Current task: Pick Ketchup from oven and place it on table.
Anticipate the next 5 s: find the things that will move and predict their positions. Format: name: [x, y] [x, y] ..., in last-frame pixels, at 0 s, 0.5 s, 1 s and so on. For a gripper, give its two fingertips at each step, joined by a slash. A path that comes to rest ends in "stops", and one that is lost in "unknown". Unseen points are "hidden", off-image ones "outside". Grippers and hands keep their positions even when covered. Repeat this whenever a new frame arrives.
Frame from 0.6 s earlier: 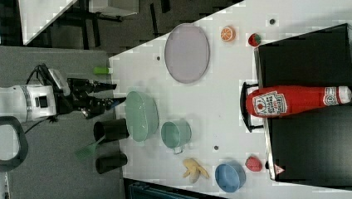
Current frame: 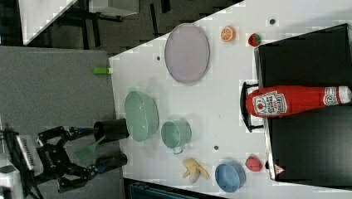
red ketchup bottle: [294, 100] [294, 100] [294, 100] [295, 100] [297, 100] [302, 94] [277, 87] [204, 79] [170, 86] [144, 98] [163, 103]
black two-finger gripper: [98, 130]/[110, 164] [161, 112]/[171, 148] [223, 94]/[232, 132] [257, 80]/[263, 118] [271, 85]/[275, 120] [272, 80]/[276, 112] [247, 75]/[251, 106] [181, 71]/[189, 102] [152, 84]/[162, 107] [133, 100]/[142, 115] [151, 103]/[160, 118]

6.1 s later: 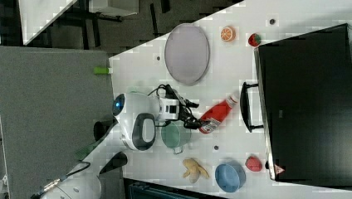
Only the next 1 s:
red ketchup bottle: [218, 114] [220, 119] [222, 123]
black two-finger gripper: [199, 105]/[210, 122] [157, 100]/[168, 120] [115, 95]/[127, 118]

